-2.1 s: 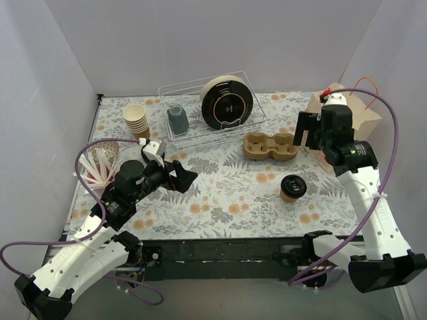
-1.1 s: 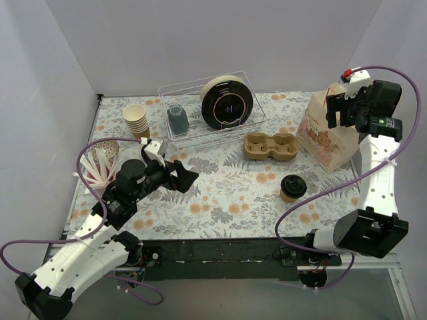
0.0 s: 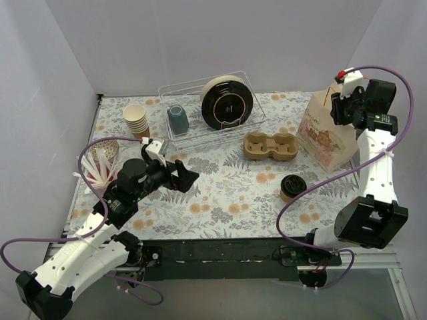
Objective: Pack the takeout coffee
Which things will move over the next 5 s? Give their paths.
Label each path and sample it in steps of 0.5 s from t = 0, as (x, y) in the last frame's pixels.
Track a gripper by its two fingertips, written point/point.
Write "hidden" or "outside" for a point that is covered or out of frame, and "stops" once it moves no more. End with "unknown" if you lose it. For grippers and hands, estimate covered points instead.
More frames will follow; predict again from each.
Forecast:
paper bag with orange handles: (334, 127) (334, 127) (341, 110) (309, 90) (225, 120) (210, 151) (203, 162) stops
robot's left gripper: (179, 166)/(199, 174) (179, 166)/(199, 174) (179, 165)/(198, 173) (169, 155)/(192, 160) (148, 140)/(174, 137) (147, 146)/(173, 142) (151, 154)/(177, 150) (151, 153)/(178, 151) (150, 155)/(177, 154) (152, 161)/(178, 162) (151, 163)/(177, 163)
robot's right gripper: (332, 113)/(339, 110) (329, 114)/(336, 112) (337, 104)/(337, 104) (306, 73)/(306, 73) (224, 137)/(224, 137) (207, 167)/(207, 167) (203, 175)/(203, 168) (205, 159)/(211, 144) (274, 107)/(293, 104) (271, 143)/(288, 142) (266, 145)/(279, 144)

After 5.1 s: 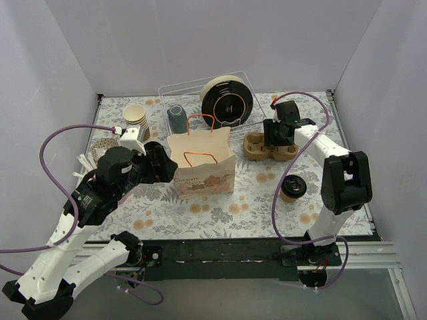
brown pulp cup carrier: (270, 145) (270, 145) (271, 142) (274, 137) (277, 130) (260, 118) (222, 121) (201, 133) (201, 140) (207, 143) (210, 143)
robot's left gripper: (151, 163)/(177, 163) (152, 163)/(178, 164) (152, 163)/(178, 164) (151, 163)/(177, 162) (152, 159)/(178, 158) (162, 156)/(182, 154) (162, 152)/(180, 149) (169, 157)/(173, 156) (173, 159)/(174, 158) (173, 161)/(175, 161) (175, 162)/(181, 162)
robot's right gripper: (265, 145)/(278, 144) (266, 143)/(276, 142) (268, 140)/(276, 139) (270, 139)/(278, 139) (274, 129)/(283, 129) (269, 113)/(280, 112) (223, 112)/(231, 109) (199, 130)/(205, 127) (201, 141)/(206, 139) (210, 144)/(217, 142) (211, 139)/(219, 138)

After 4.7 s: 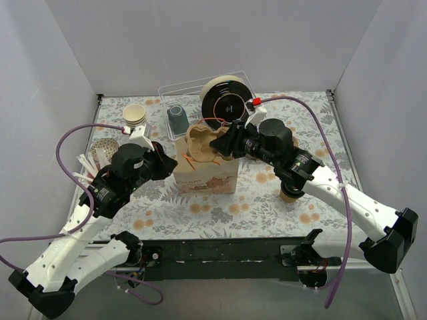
paper bag with orange handles: (206, 162) (209, 162) (207, 162) (204, 163) (205, 163) (208, 164) (212, 165) stops
brown pulp cup carrier: (210, 143) (210, 143) (208, 143) (207, 147) (209, 148) (213, 146) (217, 142) (218, 142) (219, 142) (218, 145) (213, 152)
robot's left gripper: (175, 161)/(177, 161) (174, 156)/(186, 154) (169, 149)/(186, 143) (158, 146)/(175, 136) (163, 148)/(176, 140) (182, 155)/(185, 154) (177, 160)/(186, 156) (175, 161)/(190, 157) (179, 152)/(187, 150) (182, 153)/(183, 153) (182, 157)/(184, 157)

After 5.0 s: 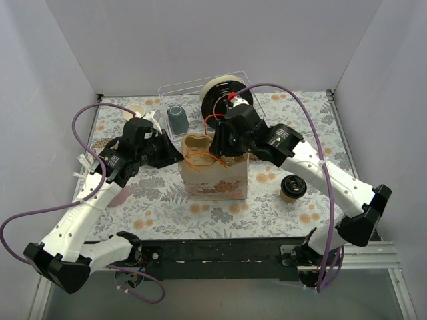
brown pulp cup carrier: (213, 151) (212, 157) (211, 161) (213, 167) (213, 173) (214, 177) (213, 180) (213, 181) (213, 181) (213, 180) (216, 176)
robot's left gripper: (182, 157)/(184, 157) (180, 159)/(181, 158) (180, 163)/(181, 162) (182, 165)/(183, 165) (182, 168)/(183, 168) (184, 172)/(185, 171) (184, 175)/(185, 174) (178, 174)/(188, 169) (178, 172)/(188, 167) (183, 170)/(184, 169) (184, 163)/(186, 163)
robot's right gripper: (211, 149)/(221, 149) (210, 157)/(220, 156) (210, 159)/(220, 158) (211, 166)/(221, 164) (213, 174)/(222, 172) (213, 175)/(222, 174) (209, 176)/(224, 174) (207, 168)/(223, 167) (212, 149)/(227, 148) (230, 147)/(246, 145) (239, 145)/(239, 145)

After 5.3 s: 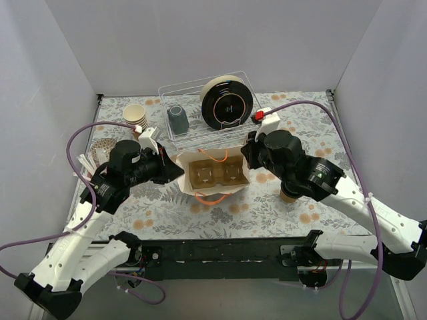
paper bag with orange handles: (213, 171) (211, 172) (210, 176) (208, 179) (205, 181) (204, 182) (203, 184) (205, 186) (206, 187) (205, 186) (201, 189)
brown pulp cup carrier: (218, 173) (212, 172) (208, 172) (208, 172) (206, 173) (205, 174) (205, 177) (206, 179) (207, 181) (208, 182) (206, 187)
robot's left gripper: (183, 170)/(184, 170) (184, 169)/(185, 169) (187, 174)/(188, 174) (186, 176)/(187, 177) (172, 168)/(186, 172) (165, 164)/(179, 171) (172, 158)/(183, 172) (182, 164)/(185, 170) (184, 168)/(185, 172) (185, 167)/(185, 168) (181, 164)/(181, 165)
robot's right gripper: (242, 148)/(242, 148) (234, 159)/(234, 159) (232, 162)/(232, 162) (233, 168)/(233, 168) (233, 167)/(233, 167) (231, 164)/(231, 164) (232, 166)/(232, 166) (234, 167)/(234, 167) (236, 169)/(236, 169) (236, 169)/(236, 169) (253, 157)/(269, 153)

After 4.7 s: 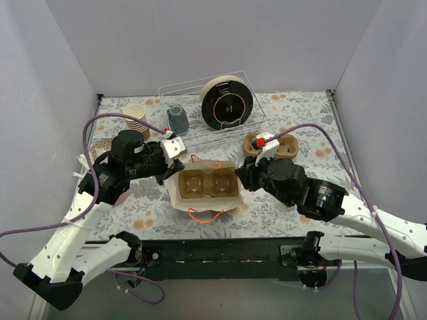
paper bag with orange handles: (205, 186) (200, 190) (197, 193) (196, 191) (204, 176) (204, 178) stops
brown pulp cup carrier: (208, 183) (205, 189) (202, 187) (202, 187) (210, 175) (209, 177) stops
coffee cup with black lid: hidden (292, 189) (292, 189) (292, 189) (292, 189) (292, 189) (288, 182) (269, 151) (238, 144) (204, 159) (199, 163)
robot's left gripper: (184, 166)/(185, 167) (181, 162)/(181, 163) (178, 162)/(178, 164) (177, 161)/(178, 162) (180, 153)/(181, 154) (181, 153)/(182, 154) (181, 154)/(182, 155) stops
robot's right gripper: (235, 170)/(241, 167) (266, 159)/(286, 158) (284, 180)/(307, 181) (286, 183)/(309, 183) (284, 182)/(305, 180) (284, 185)/(304, 184) (284, 185)/(303, 185) (281, 156)/(300, 152) (236, 145)/(250, 127) (211, 172)/(220, 146) (208, 178)/(216, 150)

